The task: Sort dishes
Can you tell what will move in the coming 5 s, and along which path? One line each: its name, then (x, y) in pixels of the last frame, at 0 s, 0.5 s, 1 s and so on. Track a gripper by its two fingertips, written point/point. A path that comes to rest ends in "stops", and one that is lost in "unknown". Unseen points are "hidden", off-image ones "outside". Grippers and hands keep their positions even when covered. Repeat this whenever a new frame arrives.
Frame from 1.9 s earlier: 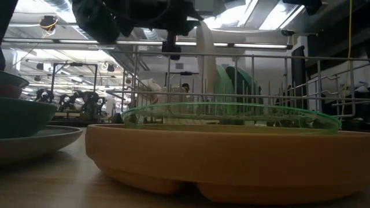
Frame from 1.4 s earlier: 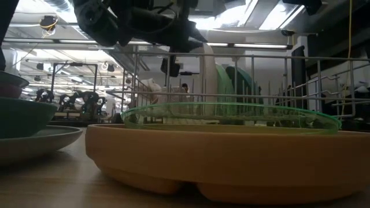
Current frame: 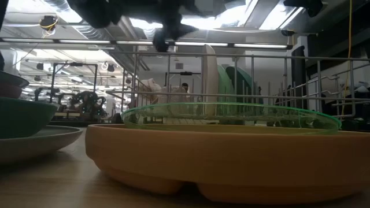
transparent green plate: (231, 120) (231, 120) (231, 120) (231, 120) (231, 120) (231, 120) (231, 120) (231, 120) (230, 120) (245, 99) (243, 54)
orange divided plate: (233, 163) (233, 163) (233, 163) (233, 163) (233, 163) (233, 163) (233, 163) (233, 163) (233, 162) (242, 160) (251, 158)
robot's left gripper: (199, 26)/(205, 14) outside outside (182, 7)/outside (154, 73)/(123, 68) (140, 95)/(109, 99) (142, 95)/(118, 100) (141, 97)/(113, 103) (149, 119)/(123, 128) (161, 100)/(160, 101) outside
robot's right gripper: outside/(284, 2) outside (290, 1)/(287, 17) stops

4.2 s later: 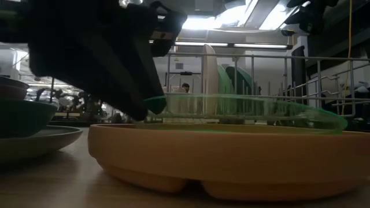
transparent green plate: (243, 114) (245, 88) (241, 26) (214, 2) (198, 15) (185, 34) (176, 72) (171, 87) stops
orange divided plate: (235, 162) (247, 159) (253, 157) stops
robot's left gripper: (158, 106)/(147, 110) (188, 70)/(187, 70) outside outside outside (189, 6)/(189, 6) (180, 38)/(180, 38) (172, 57)/(172, 57) (170, 59)/(174, 55) (171, 52)/(176, 47) outside
robot's right gripper: (289, 3)/(287, 19) (289, 3)/(287, 19) (288, 1)/(285, 18) outside/(273, 7) outside/(268, 6) (271, 0)/(269, 9) (272, 2)/(270, 11) (272, 2)/(270, 11) (272, 2)/(270, 11) (273, 4)/(271, 13) (278, 5)/(276, 17)

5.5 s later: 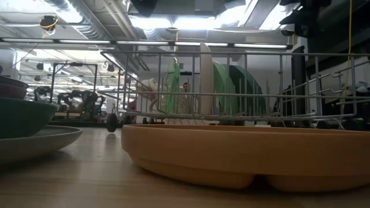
orange divided plate: (254, 157) (254, 157) (254, 157) (254, 157) (254, 157) (260, 156) (258, 140) (281, 71) (284, 18) (268, 0) hidden
robot's left gripper: outside (194, 3)/outside (175, 70)/(149, 64) (174, 90)/(148, 91) (156, 108)/(122, 112) (166, 130)/(146, 135) (174, 120)/(173, 121) outside outside outside outside
robot's right gripper: (282, 1)/(281, 20) (270, 28)/(276, 44) (268, 43)/(275, 58) (267, 43)/(275, 58) (268, 43)/(275, 58) (267, 43)/(275, 58) (267, 43)/(275, 58) (264, 11)/(266, 30) outside outside outside

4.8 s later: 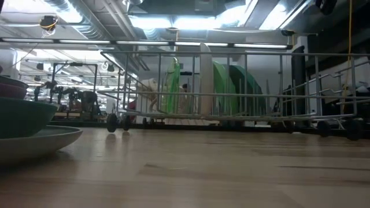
orange divided plate: hidden (190, 13) (192, 34) (191, 45) (190, 51) (190, 52) (190, 53) (190, 53) (190, 54) stops
robot's left gripper: outside outside (195, 3)/(195, 3) (196, 12)/(196, 12) (196, 18)/(196, 18) (197, 20)/(197, 20) (197, 20)/(197, 20) (197, 20)/(197, 20) (197, 21)/(197, 21) (197, 25)/(198, 21) (196, 30)/(200, 24)
robot's right gripper: outside outside outside outside/(300, 2) outside outside/(242, 2) (205, 13)/(208, 24) (203, 9)/(207, 20) (204, 22)/(209, 31) stops

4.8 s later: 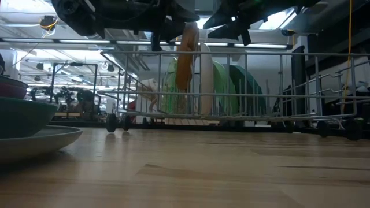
orange divided plate: (187, 56) (188, 55) (186, 57) (184, 60) (183, 69) (182, 76) (183, 77) (183, 79) stops
robot's left gripper: (196, 26)/(199, 19) (197, 36)/(200, 31) (194, 36)/(197, 32) (186, 44)/(190, 42) (186, 45)/(189, 42) (185, 46)/(188, 43) (185, 45)/(190, 39) (183, 50)/(189, 46) (185, 49)/(191, 43) (182, 56)/(188, 50) (177, 38)/(185, 28)
robot's right gripper: (203, 25)/(208, 33) (202, 22)/(207, 31) (195, 25)/(200, 33) (193, 20)/(198, 30) (187, 17)/(192, 27) (187, 30)/(192, 39) (188, 31)/(193, 39) (187, 26)/(192, 35) stops

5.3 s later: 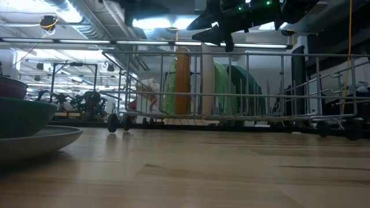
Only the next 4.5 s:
robot's left gripper: (170, 10)/outside outside outside outside outside outside outside outside outside outside
robot's right gripper: (186, 24)/(192, 33) outside outside outside (98, 1)/(117, 40) (91, 49)/(121, 74) (94, 61)/(124, 86) (52, 15)/(90, 60) (22, 58)/(71, 108) (36, 88)/(78, 132)

